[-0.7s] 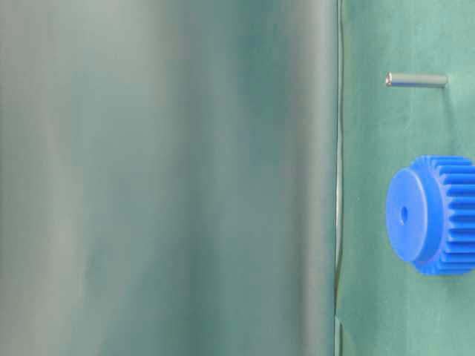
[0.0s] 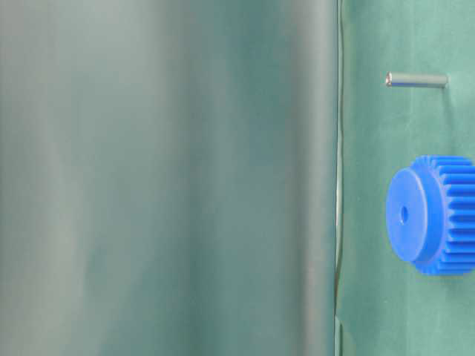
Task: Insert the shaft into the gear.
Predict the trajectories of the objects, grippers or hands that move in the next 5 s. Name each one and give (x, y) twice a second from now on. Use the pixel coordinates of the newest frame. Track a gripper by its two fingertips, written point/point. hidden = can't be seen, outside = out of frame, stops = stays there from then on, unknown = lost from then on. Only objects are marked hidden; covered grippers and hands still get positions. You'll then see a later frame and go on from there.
silver metal shaft: (417, 80) (417, 80) (417, 80) (417, 80) (384, 84) (329, 110) (338, 154) (374, 188) (406, 214) (418, 208) (420, 208)
black robot gripper: outside outside (398, 76)/(368, 80) (407, 83)/(385, 85) (363, 88)/(357, 91) (305, 114)/(301, 117) (314, 160)/(311, 162) (352, 195)/(349, 196) (387, 222)/(383, 223) (401, 214)/(393, 214) (400, 212)/(383, 211)

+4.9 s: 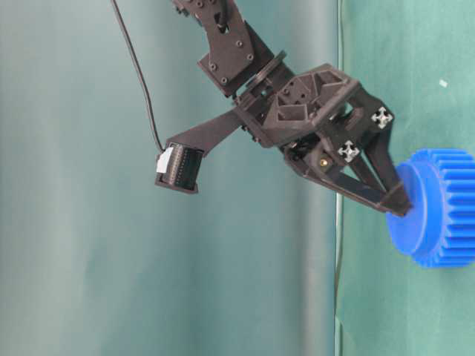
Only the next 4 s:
black robot gripper: (407, 211)/(389, 210) (360, 214)/(350, 215) (298, 182)/(294, 184) (217, 103)/(213, 104) (138, 24)/(133, 25) (164, 2)/(159, 4) (173, 3)/(166, 6) stops

